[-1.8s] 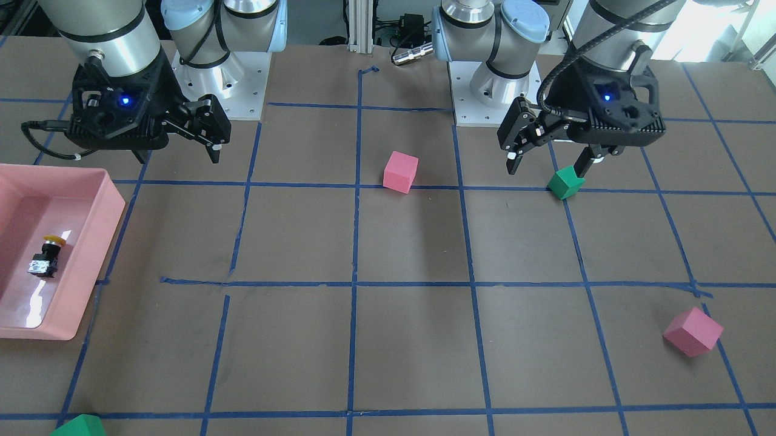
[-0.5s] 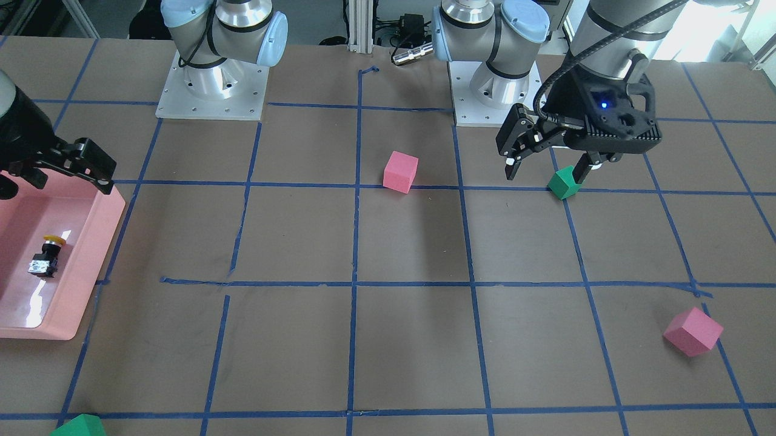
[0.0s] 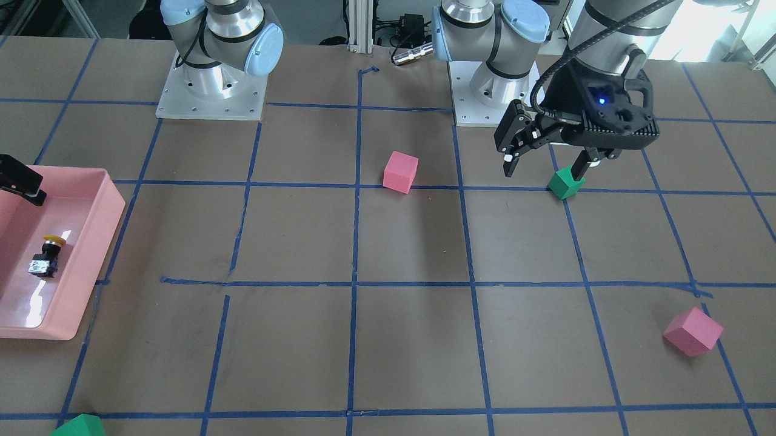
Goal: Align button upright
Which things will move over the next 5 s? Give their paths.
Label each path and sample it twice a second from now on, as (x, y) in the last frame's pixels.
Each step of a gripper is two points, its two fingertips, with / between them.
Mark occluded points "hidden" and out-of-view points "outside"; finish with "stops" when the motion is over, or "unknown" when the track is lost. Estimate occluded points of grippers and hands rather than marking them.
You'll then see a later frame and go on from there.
robot's right gripper: (40, 201)/outside (25, 225)/outside (19, 235)/outside (30, 246)/outside (36, 273)/outside (41, 283)/outside (47, 281)/(4, 278) (58, 270)/(15, 267) (64, 264)/(21, 261) (65, 261)/(37, 259) (57, 261)/(37, 260)

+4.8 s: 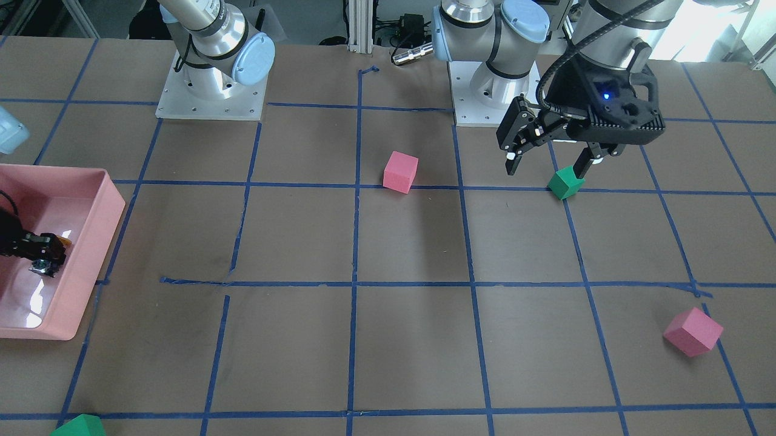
black push button with yellow cap: (50, 256) (69, 265) (88, 274) (139, 280) (282, 278) (344, 279) (355, 281) (365, 282) stops
robot's right gripper: (62, 260)/(43, 259) (36, 262)/(15, 262) (25, 276)/outside (156, 288)/(130, 288) (299, 288)/(276, 290) (364, 286)/(344, 291) (371, 284)/(352, 289) (372, 284)/(353, 289) (375, 283)/(356, 289) (382, 276)/(346, 289) (357, 261)/(310, 275)

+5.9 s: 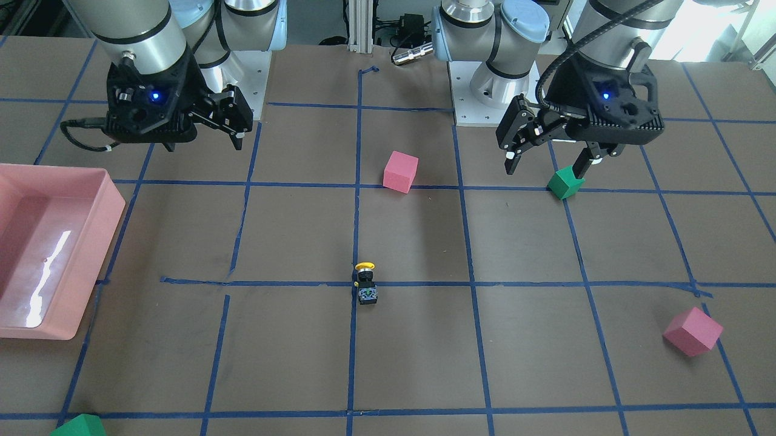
robot's left gripper: (572, 174)/(510, 171) (584, 169)/(520, 165) (583, 172)/(520, 169) (548, 195)/(491, 194) (485, 215)/(434, 219) (434, 228)/(388, 234) (402, 244)/(359, 249) (386, 259)/(345, 262) (380, 267)/(347, 269) (371, 272)/(352, 272) (373, 279)/(353, 279)
robot's right gripper: (236, 144)/(175, 145) (221, 136)/(157, 132) (221, 144)/(157, 140) (218, 149)/(151, 145) (219, 148)/(154, 144) (221, 151)/(157, 147) (219, 154)/(154, 151) (221, 158)/(157, 154) (224, 163)/(161, 159) stops

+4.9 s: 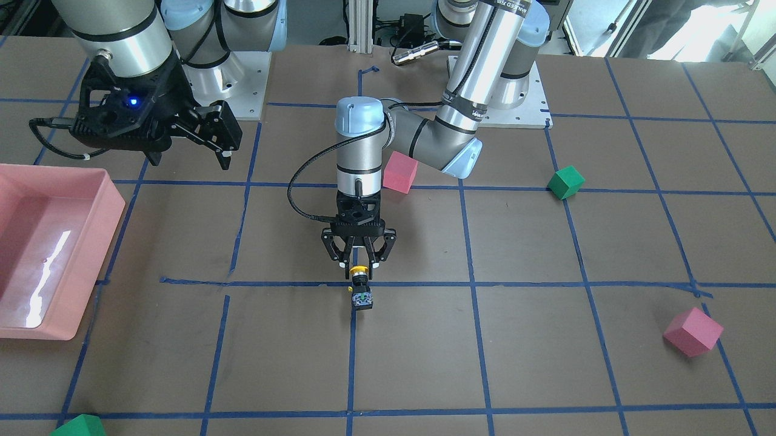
black push button with yellow cap: (360, 288) (374, 282) (389, 275) (381, 269) (359, 265) (356, 272) (354, 278) stops
robot's left gripper: (370, 277)/(350, 277) (401, 285)/(381, 288) (394, 256)/(377, 266) (364, 245)/(352, 259) (355, 254)/(346, 270) (353, 260)/(344, 276) (350, 263)/(341, 279) (354, 258)/(341, 281) (394, 242)/(369, 277) (454, 160)/(416, 186) (511, 149)/(460, 165)

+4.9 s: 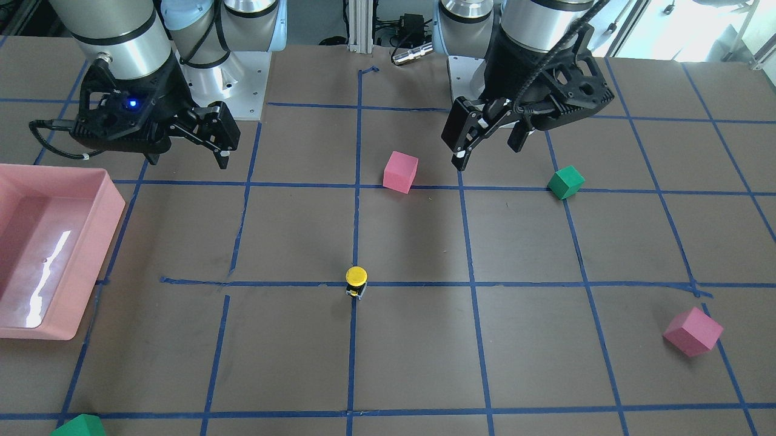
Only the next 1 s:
robot's left gripper: (507, 148)/(458, 166) (539, 164)/(478, 162) (552, 175)/(492, 168)

